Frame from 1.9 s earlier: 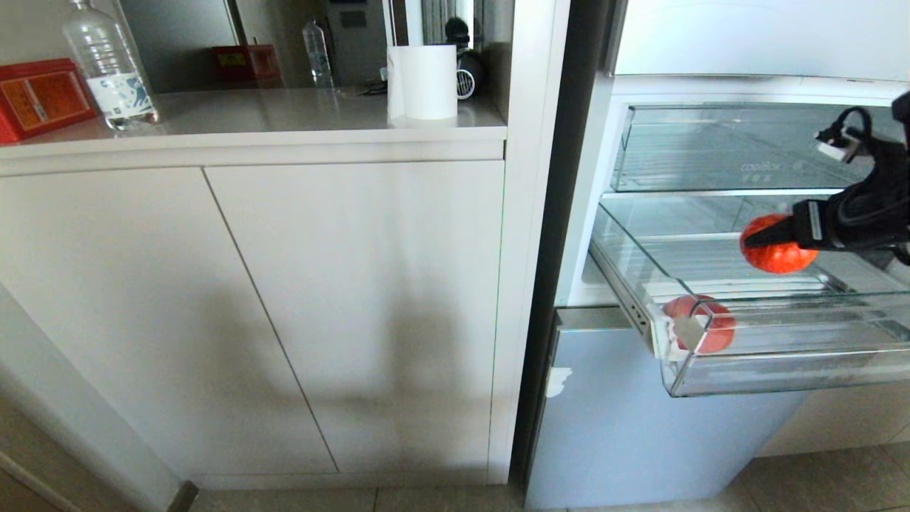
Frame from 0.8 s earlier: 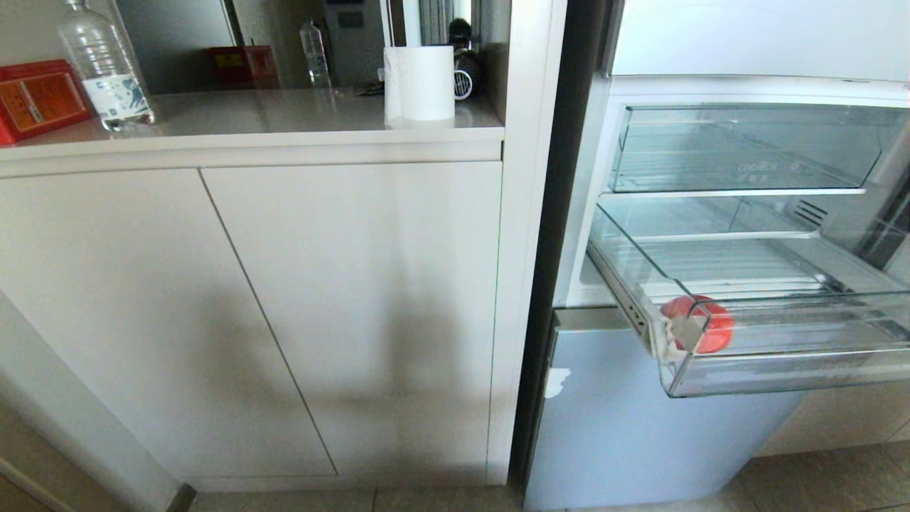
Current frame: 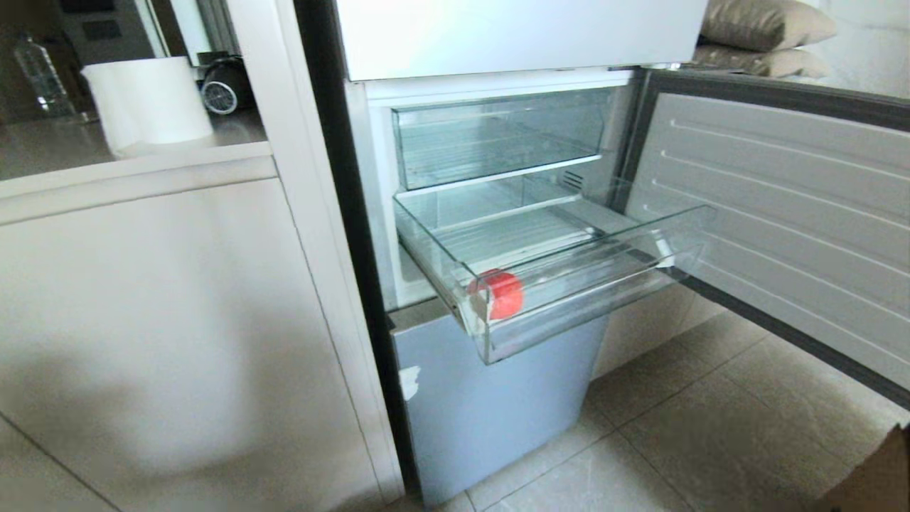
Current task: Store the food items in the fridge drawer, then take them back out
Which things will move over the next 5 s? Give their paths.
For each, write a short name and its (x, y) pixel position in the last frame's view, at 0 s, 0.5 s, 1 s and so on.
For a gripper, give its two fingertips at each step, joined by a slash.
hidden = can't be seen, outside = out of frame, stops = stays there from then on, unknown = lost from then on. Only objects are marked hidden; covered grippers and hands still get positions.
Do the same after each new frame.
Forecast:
red apple: (496, 294) (423, 299) (425, 299) (425, 299) (425, 299) (425, 299) (425, 299) (425, 299) (423, 298) (448, 296) (552, 300)
clear plastic fridge drawer: (542, 259) (461, 259) (464, 259) (464, 259) (464, 259) (464, 259) (464, 259) (464, 259) (461, 259) (490, 259) (613, 267)

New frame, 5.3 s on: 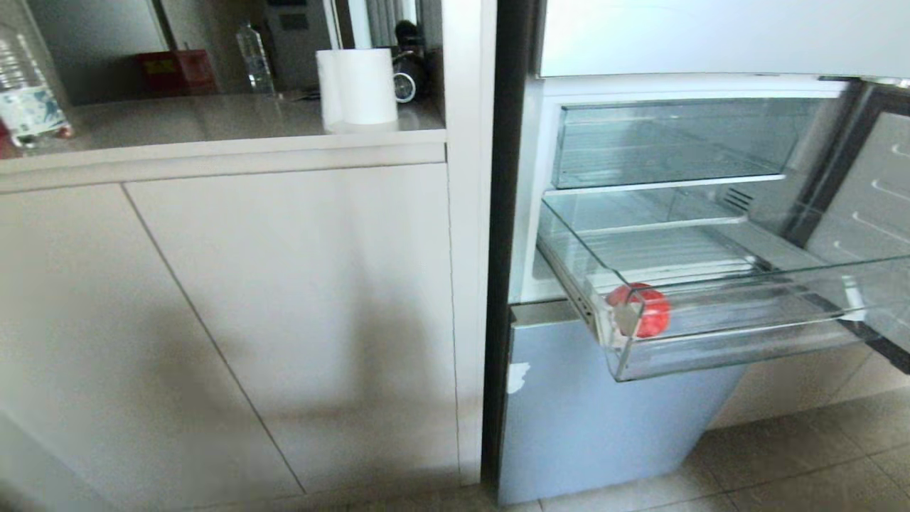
red apple: (637, 310) (739, 337) (759, 343) stops
clear plastic fridge drawer: (719, 280) (801, 305) (818, 310) stops
robot's right gripper: outside outside outside (766, 252)/(767, 253) (720, 256)/(743, 263) (729, 271)/(781, 285) (717, 297)/(779, 311) (712, 309)/(775, 323) (718, 314)/(782, 325) (731, 321)/(796, 331) (734, 327)/(799, 336)

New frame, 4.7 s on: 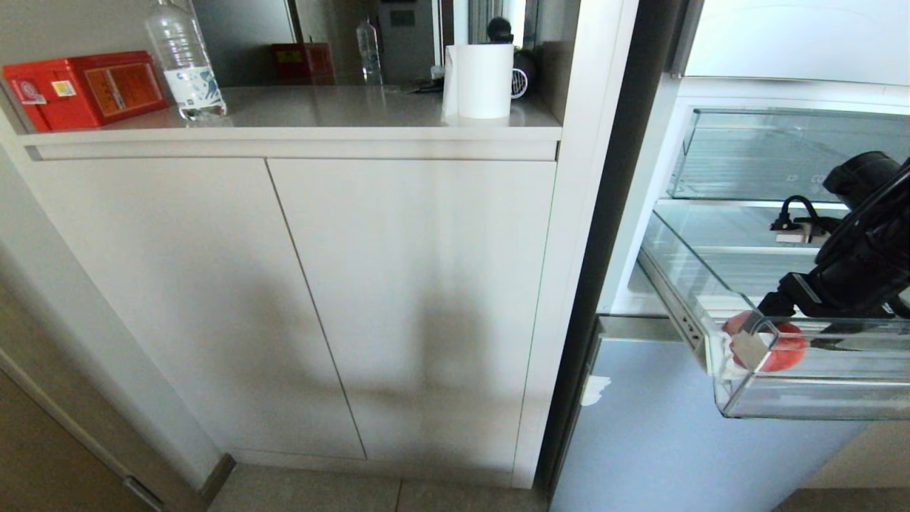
red apple: (765, 343) (766, 343) (767, 344) (772, 343) (799, 302) (868, 273) hidden hidden hidden hidden hidden
clear plastic fridge drawer: (818, 310) (818, 310) (818, 310) (818, 310) (818, 310) (815, 309) (768, 293) (635, 274) (485, 257) (452, 260) (452, 260)
robot's right gripper: (733, 326)/(799, 336) (733, 328)/(799, 338) (728, 332)/(793, 341) (730, 338)/(775, 344) (745, 301)/(788, 309) (850, 251)/(904, 260) outside outside outside outside outside

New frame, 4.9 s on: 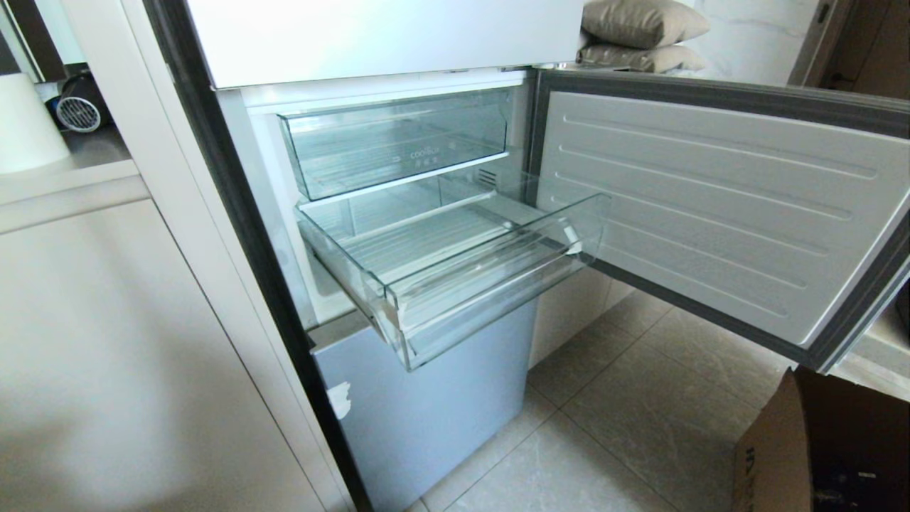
robot's right gripper: outside outside outside outside outside outside outside (858, 301)/(860, 301) (702, 297)/(703, 297) (589, 280)/(590, 280) (519, 254)/(520, 254)

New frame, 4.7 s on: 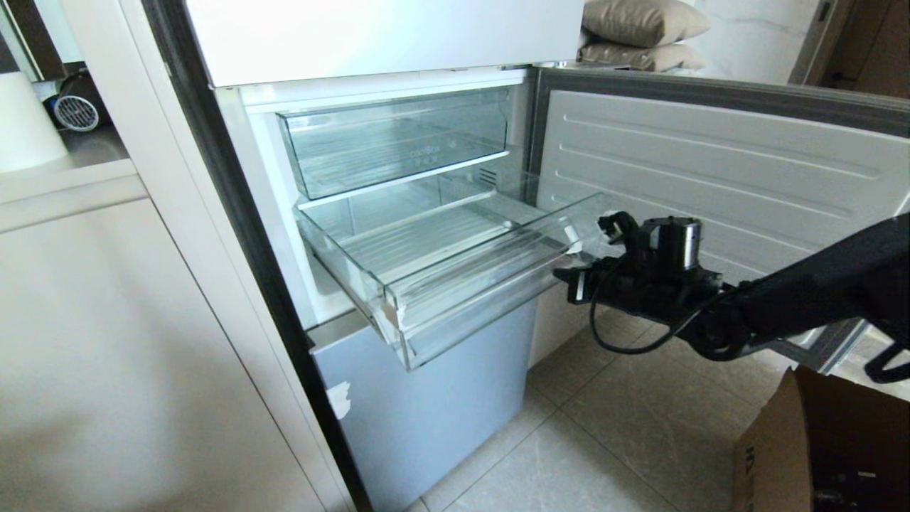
clear plastic fridge drawer: (452, 260) (435, 248) (421, 238) (419, 238) (418, 239) (425, 239) (552, 239) (692, 250) (686, 242) (677, 233) (668, 226)
robot's right gripper: (551, 269)/(552, 269) (506, 234)/(507, 234) (534, 261)/(535, 261) (676, 283)/(678, 283) (736, 339)/(737, 339) (745, 368)/(746, 367) (741, 373)/(743, 373) (711, 344)/(713, 343) (653, 300)/(654, 300) (607, 248)/(608, 248) (607, 256)/(609, 256)

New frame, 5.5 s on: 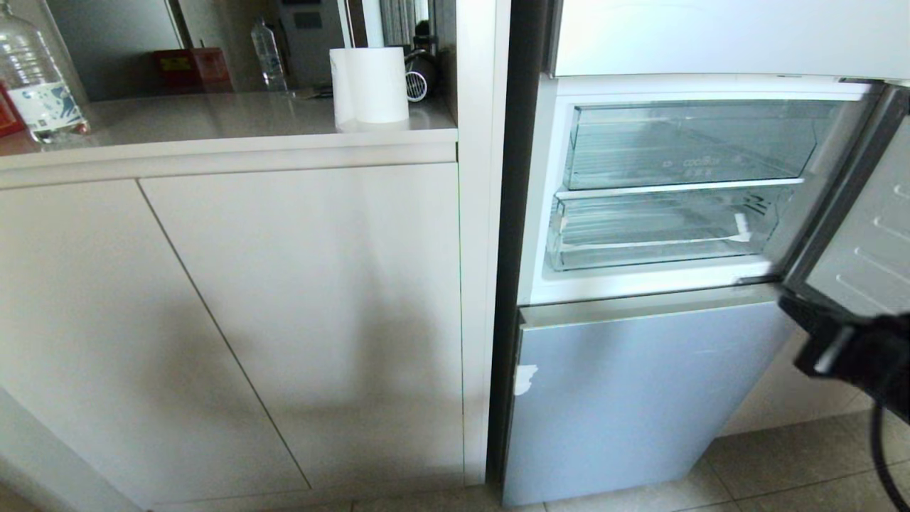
clear plastic fridge drawer: (668, 226) (655, 223) (545, 221) (428, 218) (391, 218) stops
robot's right gripper: (780, 296)/(782, 296) (891, 431)/(893, 431) outside outside outside outside outside outside outside outside outside

